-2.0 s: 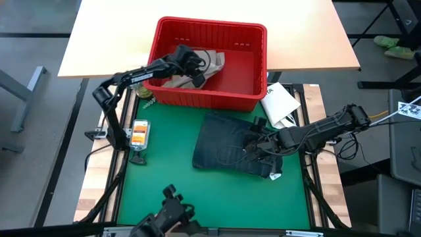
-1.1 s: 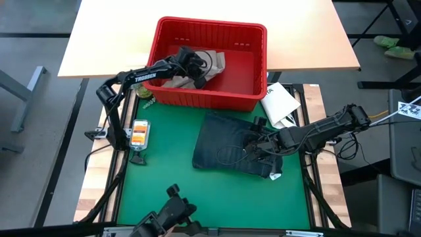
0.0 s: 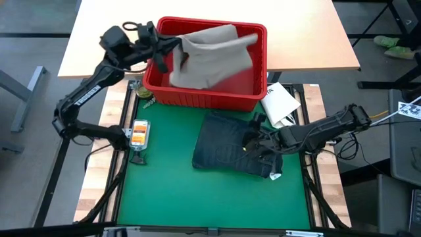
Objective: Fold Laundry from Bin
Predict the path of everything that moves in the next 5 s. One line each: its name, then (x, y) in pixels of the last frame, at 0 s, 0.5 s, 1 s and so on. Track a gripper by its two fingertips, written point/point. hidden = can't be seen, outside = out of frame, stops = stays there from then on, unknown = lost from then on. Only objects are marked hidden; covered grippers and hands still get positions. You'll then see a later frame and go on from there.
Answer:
beige shorts: (210, 57) (201, 68) (201, 70) (201, 72) (200, 73) (197, 82) (183, 109) (173, 137) (188, 141) (199, 145) (200, 145)
left gripper: (182, 41)/(181, 39) (180, 46)/(180, 43) (182, 48)/(181, 45) (182, 49)/(182, 47) (182, 56)/(182, 53) (171, 64)/(171, 61) (146, 80)/(146, 77) (141, 105)/(142, 102) (164, 117)/(165, 115) (181, 129)/(184, 125) (177, 130)/(183, 124)
right gripper: (245, 149)/(245, 142) (247, 141)/(247, 132) (245, 119)/(250, 109) (239, 113)/(241, 99) (237, 106)/(238, 96) (238, 97)/(238, 94) (238, 104)/(238, 101) (239, 125)/(240, 122) (244, 132)/(245, 130) (248, 138)/(249, 136) (249, 136)/(250, 134)

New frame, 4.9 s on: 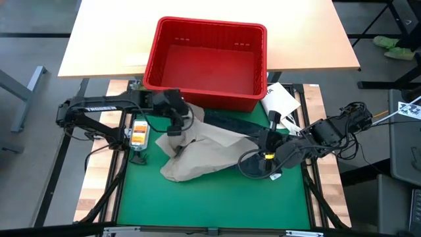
beige shorts: (200, 145) (201, 144) (205, 144) (204, 144) (203, 144) (204, 145) (202, 154) (201, 162) (202, 165) stops
left gripper: (178, 132)/(184, 127) (173, 118)/(180, 109) (173, 159)/(179, 151) (169, 173)/(172, 164) (168, 177)/(170, 170) (171, 177)/(173, 173) (173, 182)/(174, 179) (166, 185)/(167, 182) stops
right gripper: (248, 138)/(249, 136) (254, 128)/(255, 125) (247, 120)/(248, 117) (245, 121)/(246, 117) (244, 122)/(245, 118) (244, 123)/(245, 119) (243, 127)/(245, 123) (243, 131)/(245, 127) (245, 135)/(247, 130) (249, 162)/(253, 152) (247, 187)/(252, 177)

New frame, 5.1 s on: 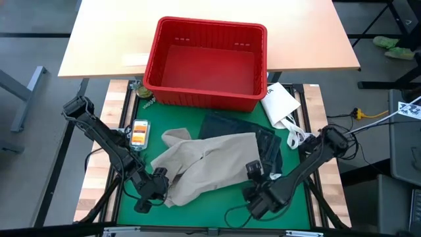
beige shorts: (203, 165) (199, 163) (195, 161) stops
right gripper: (246, 192)/(251, 182) (238, 179)/(242, 170) (230, 166)/(233, 157) (223, 156)/(224, 148) (216, 147)/(216, 141) (228, 147)/(228, 140) (236, 153)/(237, 145) (242, 158)/(243, 150) (239, 153)/(240, 145) (237, 149)/(237, 142) (237, 148)/(237, 143)

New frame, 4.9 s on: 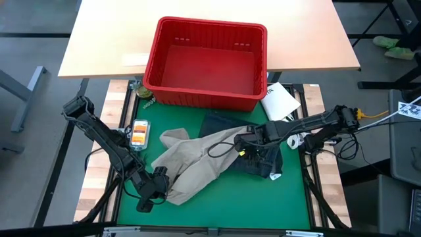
beige shorts: (195, 160) (195, 160) (204, 171) (210, 182) (212, 187) (209, 193) (207, 193) stops
left gripper: (168, 182)/(169, 180) (168, 182)/(169, 180) (166, 188)/(167, 185) (165, 191)/(166, 189) (164, 192)/(166, 189) (166, 194)/(167, 191) (168, 197)/(173, 188) (162, 175)/(167, 166) (164, 154)/(163, 146) (167, 155)/(165, 147) (171, 158)/(170, 152)
right gripper: (237, 148)/(237, 143) (237, 147)/(237, 144) (249, 170)/(249, 168) (259, 196)/(260, 193) (261, 207)/(262, 205) (261, 210)/(262, 205) (251, 199)/(253, 192) (241, 188)/(243, 179) (240, 187)/(242, 178) (239, 186)/(241, 178) (236, 185)/(238, 176)

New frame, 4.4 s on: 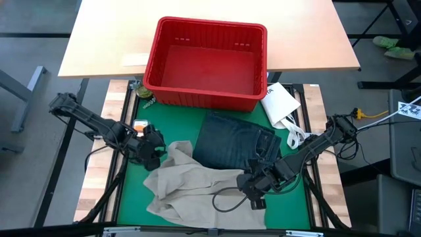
beige shorts: (204, 193) (204, 194) (205, 194) (205, 195) (205, 196) (205, 197) (205, 197) (205, 197) (205, 197) (209, 193) (212, 185)
left gripper: (166, 154)/(164, 145) (170, 157)/(169, 151) (174, 161)/(174, 156) (178, 164)/(178, 161) (172, 175)/(172, 173) (165, 187)/(166, 184) (165, 187)/(166, 185) (165, 187)/(166, 185) (165, 188)/(166, 185) (170, 175)/(170, 173) (177, 157)/(177, 154)
right gripper: (240, 186)/(242, 178) (237, 185)/(238, 177) (233, 184)/(235, 176) (230, 182)/(231, 174) (212, 164)/(212, 156) (195, 145)/(193, 137) (189, 152)/(187, 144) (183, 159)/(181, 151) (178, 165)/(175, 159) (188, 158)/(187, 154) (202, 146)/(202, 143)

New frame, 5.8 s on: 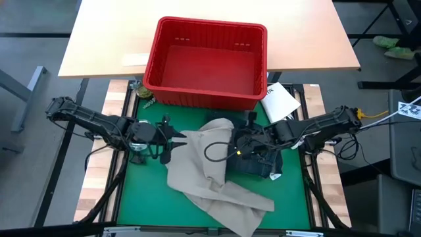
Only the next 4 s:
beige shorts: (212, 178) (212, 179) (212, 179) (212, 179) (212, 179) (217, 177) (221, 176) (222, 172) (217, 165)
left gripper: (187, 144)/(187, 136) (180, 166)/(181, 159) (170, 182)/(172, 171) (167, 181)/(168, 169) (168, 180)/(167, 169) (176, 173)/(175, 165) (183, 166)/(182, 161) (187, 161)/(187, 158) (187, 160)/(186, 158)
right gripper: (233, 134)/(234, 131) (236, 135)/(237, 132) (236, 136)/(237, 132) (236, 136)/(237, 132) (236, 136)/(237, 132) (236, 131)/(237, 128) (237, 126)/(237, 123) (237, 120)/(237, 117) (237, 112)/(237, 109)

